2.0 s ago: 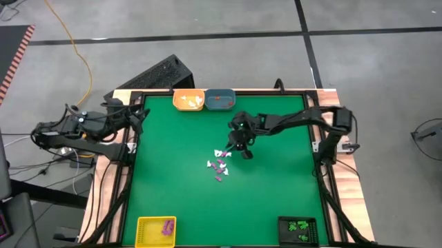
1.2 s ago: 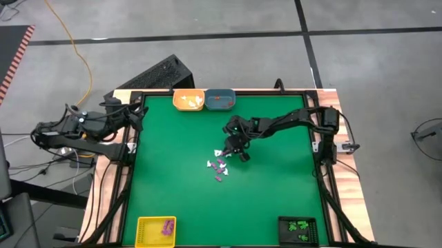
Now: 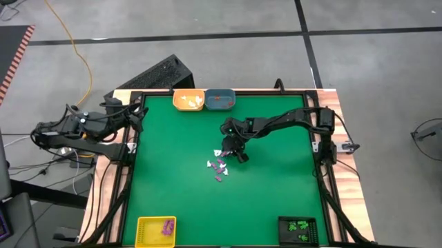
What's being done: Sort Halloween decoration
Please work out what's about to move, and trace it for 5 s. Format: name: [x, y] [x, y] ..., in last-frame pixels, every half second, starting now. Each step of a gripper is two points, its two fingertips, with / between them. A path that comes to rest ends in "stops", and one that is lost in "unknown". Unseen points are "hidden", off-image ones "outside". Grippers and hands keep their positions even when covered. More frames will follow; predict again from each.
purple toy figure: [224, 154] [224, 154] [223, 152] [208, 154] [192, 155] [181, 171] [172, 193] [163, 216] [159, 224] stops
white ghost figure: [229, 154] hidden hidden hidden hidden hidden hidden [237, 149] stops
robot's left gripper: [141, 104]/[149, 108] [141, 104]/[149, 108] [141, 104]/[149, 108] [142, 104]/[149, 109] [145, 107]/[151, 113] [149, 114]/[154, 121] [152, 121]/[156, 128] stops
robot's right gripper: [225, 157]/[222, 151] [226, 157]/[223, 152] [225, 154]/[224, 153] [221, 148]/[221, 148] [200, 150]/[200, 149] [170, 175]/[170, 174] [156, 204]/[156, 203] [162, 227]/[162, 226] [160, 225]/[160, 224] [157, 227]/[157, 226] [153, 221]/[152, 220]

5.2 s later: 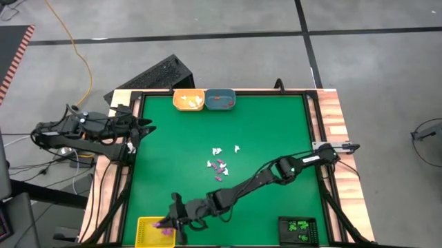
purple toy figure: [156, 225] [159, 228] [156, 232] [150, 236] stops
robot's left gripper: [152, 122]/[156, 127] [152, 122]/[156, 127] [152, 121]/[156, 127] [152, 121]/[156, 127] [152, 121]/[156, 128] [152, 121]/[156, 128] [151, 118]/[155, 124] [148, 110]/[154, 116] stops
robot's right gripper: [157, 226]/[157, 226] [159, 234]/[159, 232] [160, 234]/[160, 228] [156, 229]/[156, 223] [161, 207]/[160, 200] [185, 172]/[185, 165] [225, 158]/[224, 152] [255, 127]/[254, 121] [256, 134]/[257, 128] [232, 153]/[233, 149] [217, 162]/[218, 157]

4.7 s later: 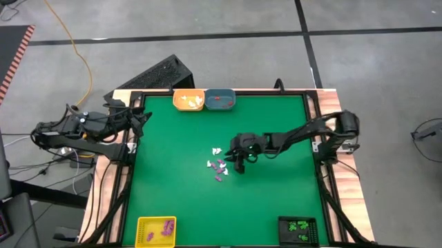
robot's left gripper: [146, 108]/[152, 113] [146, 108]/[152, 114] [146, 108]/[152, 113] [146, 108]/[152, 114] [146, 108]/[152, 114] [146, 108]/[152, 114] [150, 113]/[155, 119] [154, 120]/[157, 128] [155, 125]/[155, 134] stops
robot's right gripper: [224, 159]/[225, 155] [215, 163]/[217, 157] [217, 162]/[220, 155] [215, 166]/[217, 160] [218, 162]/[218, 161] [214, 156]/[214, 155] [203, 155]/[203, 155] [174, 173]/[174, 173] [152, 199]/[152, 199] [154, 224]/[154, 223] [156, 228]/[156, 228]

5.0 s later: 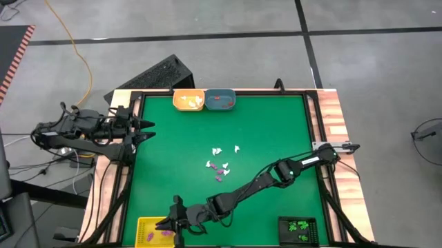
robot's left gripper: [155, 125]/[155, 133] [155, 125]/[155, 133] [155, 125]/[155, 134] [155, 125]/[155, 134] [155, 125]/[155, 133] [155, 125]/[155, 133] [155, 124]/[155, 133] [152, 116]/[155, 123] [146, 105]/[152, 112] stops
robot's right gripper: [156, 228]/[156, 228] [157, 227]/[157, 225] [159, 227]/[159, 225] [158, 228]/[159, 224] [156, 227]/[157, 220] [172, 187]/[172, 181] [228, 145]/[229, 138] [271, 112]/[272, 106] [254, 125]/[255, 120] [230, 151]/[231, 147] [212, 167]/[213, 163]

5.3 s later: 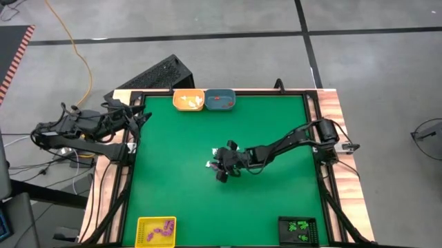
purple toy figure: [213, 166] [213, 166] hidden hidden hidden [204, 159] [184, 154] [164, 174] [159, 201] [159, 224] [160, 226]
robot's left gripper: [146, 106]/[152, 113] [146, 107]/[152, 113] [146, 107]/[152, 114] [146, 107]/[152, 114] [146, 107]/[152, 114] [146, 108]/[152, 114] [149, 110]/[154, 117] [151, 114]/[153, 123] [144, 110]/[144, 120] stops
robot's right gripper: [212, 163]/[214, 159] [211, 165]/[213, 161] [211, 168]/[214, 161] [211, 169]/[214, 162] [214, 165]/[214, 164] [204, 161]/[205, 160] [184, 155]/[184, 154] [164, 172]/[164, 172] [152, 204]/[152, 203] [160, 228]/[160, 228] [159, 228]/[159, 228]

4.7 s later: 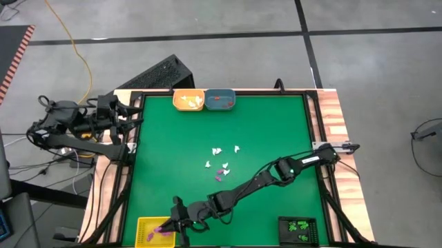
purple toy figure: [160, 228] [160, 225] [165, 235] stops
robot's left gripper: [143, 110]/[144, 120] [143, 110]/[144, 119] [143, 110]/[144, 119] [143, 109]/[144, 118] [142, 108]/[144, 116] [140, 103]/[143, 111] [130, 91]/[137, 96] stops
robot's right gripper: [159, 230]/[159, 229] [159, 229]/[159, 226] [160, 230]/[160, 226] [157, 205]/[158, 201] [204, 156]/[204, 152] [255, 133]/[255, 129] [258, 131]/[259, 128] [236, 155]/[236, 152] [222, 175]/[219, 168] [218, 177]/[216, 170] [220, 171]/[219, 166]

